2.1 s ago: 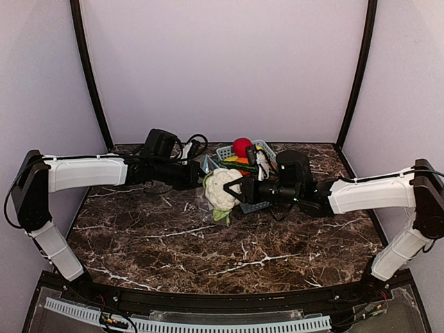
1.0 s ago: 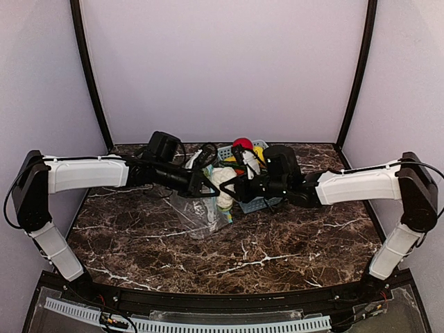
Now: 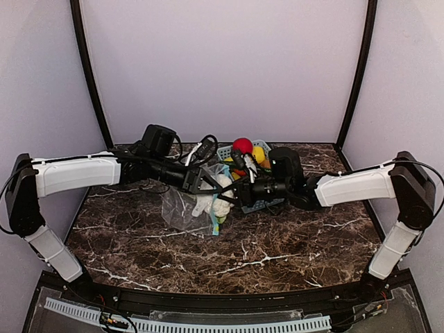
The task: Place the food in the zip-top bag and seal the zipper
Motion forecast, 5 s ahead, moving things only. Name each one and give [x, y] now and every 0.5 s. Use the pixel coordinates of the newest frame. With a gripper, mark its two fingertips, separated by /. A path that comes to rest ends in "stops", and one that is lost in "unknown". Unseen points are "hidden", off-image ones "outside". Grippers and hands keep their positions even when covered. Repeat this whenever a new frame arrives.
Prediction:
white cauliflower: [216, 198] [214, 205] [211, 209] [210, 206] [209, 203] [208, 201] [205, 196] [203, 190] [202, 186] stops
clear zip-top bag with blue zipper: [194, 202] [195, 206] [195, 207] [192, 205] [192, 204] [195, 204] [198, 202] [197, 194] [196, 191] stops
left gripper: [223, 188]/[221, 191] [198, 184]/[196, 187] [184, 185]/[183, 187] [195, 194]/[193, 196] [201, 196]/[200, 199] [208, 197]/[206, 200] [214, 194]/[213, 197] [210, 188]/[209, 190] [208, 184]/[207, 187] [206, 183]/[205, 186] [205, 183]/[203, 185]
right gripper: [218, 193]/[219, 197] [219, 200]/[219, 205] [219, 204]/[218, 209] [215, 200]/[215, 205] [214, 197]/[215, 202] [215, 195]/[216, 200] [220, 191]/[221, 196] [229, 185]/[230, 189] [232, 183]/[232, 187] [228, 185]/[227, 189] [224, 186]/[223, 192]

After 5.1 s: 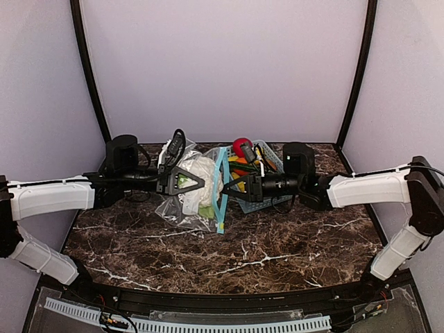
white cauliflower: [200, 183] [216, 206] [229, 222] [231, 223] [226, 210] [222, 212] [216, 217] [206, 216] [202, 214] stops
clear zip-top bag with blue zipper: [194, 189] [212, 206] [225, 217] [227, 218] [225, 204] [225, 205] [219, 212] [210, 210] [205, 209] stops
left gripper: [205, 182]/[203, 185] [193, 195]/[192, 198] [195, 206]/[194, 209] [210, 218]/[208, 221] [221, 202]/[220, 204] [216, 201]/[215, 203] [212, 199]/[210, 201] [206, 192]/[204, 195] [198, 192]/[196, 195] stops
right gripper: [223, 187]/[222, 192] [228, 197]/[228, 200] [230, 204]/[232, 207] [229, 205]/[231, 208] [234, 193]/[235, 195] [239, 196]/[240, 199] [240, 192]/[241, 194] [246, 175]/[248, 179] [245, 173]/[249, 180] [240, 179]/[247, 184] [237, 182]/[245, 185]

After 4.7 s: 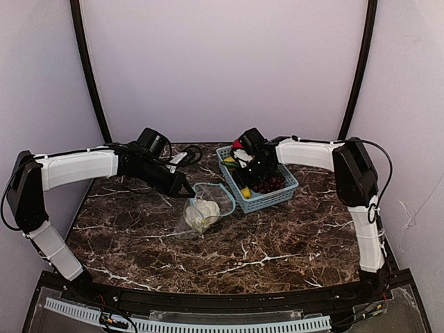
white cauliflower: [202, 214] [202, 214] [202, 214] [202, 214] [202, 215] [200, 218] [198, 220] [197, 218] [195, 216] stops
clear zip-top bag with blue zipper: [204, 210] [204, 210] [204, 210] [204, 210] [203, 211] [203, 214] [202, 218] [200, 216] stops
yellow corn cob: [240, 184] [241, 185] [246, 175] [250, 165] [230, 195] [220, 211] [217, 211] [217, 209] [218, 207] [220, 212] [218, 213]
left gripper: [195, 194]/[194, 196] [195, 194]/[194, 196] [195, 195]/[194, 197] [196, 195]/[194, 197] [198, 196]/[197, 198] [202, 200]/[200, 203] [208, 208]/[206, 211] [209, 207]/[206, 210] [209, 206]/[207, 209] [208, 198]/[206, 201] [202, 185]/[200, 189]
right gripper: [238, 182]/[246, 186] [237, 182]/[245, 185] [243, 172]/[246, 176] [248, 162]/[248, 167] [227, 192]/[227, 197] [216, 206]/[216, 212] [211, 205]/[211, 210] [213, 203]/[213, 208] [215, 202]/[215, 207] [218, 207]/[218, 213] [217, 210]/[217, 216]

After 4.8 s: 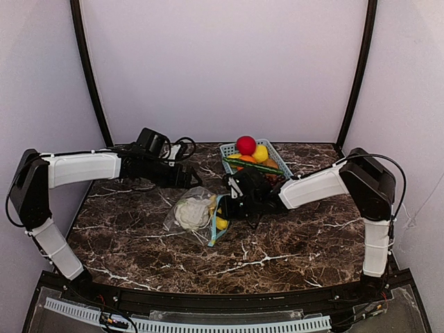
white cauliflower: [192, 214] [192, 214] [192, 219] [193, 222] [194, 223] [194, 223] [194, 223] [193, 221] [192, 219] [191, 217] [190, 215]
yellow corn cob: [218, 213] [218, 214] [217, 214] [218, 213] [218, 215] [218, 216] [217, 215] [214, 208] [211, 206] [209, 205] [207, 202]
left gripper: [202, 182]/[200, 185] [203, 193]/[201, 196] [200, 198]/[197, 202] [206, 198]/[204, 202] [204, 190]/[202, 193] [216, 197]/[213, 201] [221, 211]/[218, 215] [222, 238]/[218, 243] [225, 251]/[222, 257] [228, 243]/[224, 248] [229, 224]/[227, 227]
right gripper: [217, 210]/[217, 216] [217, 210]/[217, 216] [217, 211]/[217, 216] [217, 210]/[218, 216] [218, 211]/[218, 217] [224, 218]/[225, 222] [225, 224]/[226, 227] [224, 220]/[225, 223] [225, 213]/[225, 218] stops

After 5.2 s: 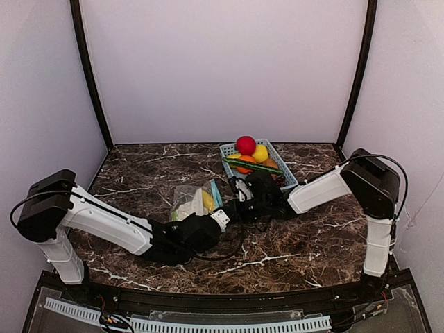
white cauliflower: [190, 215] [191, 216] [192, 217] [192, 218] [202, 216] [232, 215] [230, 222] stops
clear zip-top bag with blue zipper: [197, 207] [197, 208] [198, 210] [197, 210] [205, 208] [229, 205] [226, 212] stops
yellow corn cob: [207, 202] [208, 203] [209, 204] [209, 203] [213, 199] [225, 191] [216, 200] stops
left gripper: [227, 216]/[224, 219] [215, 209]/[213, 212] [203, 201]/[201, 205] [196, 196]/[194, 200] [193, 186]/[191, 189] [195, 162]/[194, 165] [214, 180]/[212, 183] [212, 182]/[210, 185] [207, 182]/[205, 185] [207, 185]/[205, 188] [207, 186]/[205, 189]
right gripper: [221, 212]/[223, 216] [220, 216]/[221, 220] [219, 221]/[220, 224] [218, 223]/[220, 226] [221, 216]/[222, 219] [230, 199]/[231, 201] [233, 223]/[234, 225] [233, 225]/[235, 227] [234, 225]/[236, 227] [235, 223]/[237, 225] [231, 210]/[238, 216]

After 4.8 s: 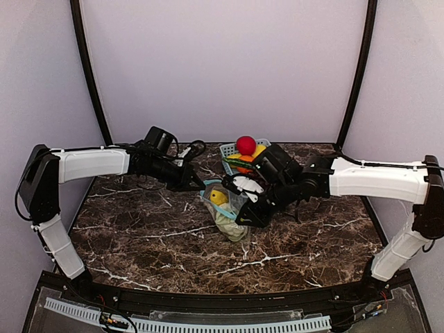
white cauliflower: [231, 223] [231, 223] [231, 222] [231, 222] [231, 222] [235, 220] [233, 220] [210, 212] [199, 209] stops
clear zip-top bag with blue zipper: [226, 211] [226, 211] [226, 211] [225, 211] [224, 211] [227, 211] [224, 210] [205, 200] [196, 196] stops
yellow corn cob: [219, 199] [219, 200] [219, 201] [219, 201] [219, 202] [222, 203] [221, 204] [200, 193] [189, 191] stops
left gripper: [206, 187]/[205, 189] [207, 185]/[206, 188] [207, 185]/[206, 188] [207, 185]/[205, 187] [206, 185]/[205, 187] [205, 185]/[204, 187] [201, 184]/[200, 186] [192, 173]/[191, 176] [186, 171]/[184, 173] stops
right gripper: [236, 221]/[238, 223] [223, 194]/[237, 204] [218, 190]/[229, 201] [216, 189]/[224, 201] [214, 189]/[220, 200] [214, 191]/[221, 203] [216, 179]/[228, 187] [244, 166]/[252, 174] [258, 157]/[266, 165] [261, 159]/[273, 164] [263, 163]/[277, 165]

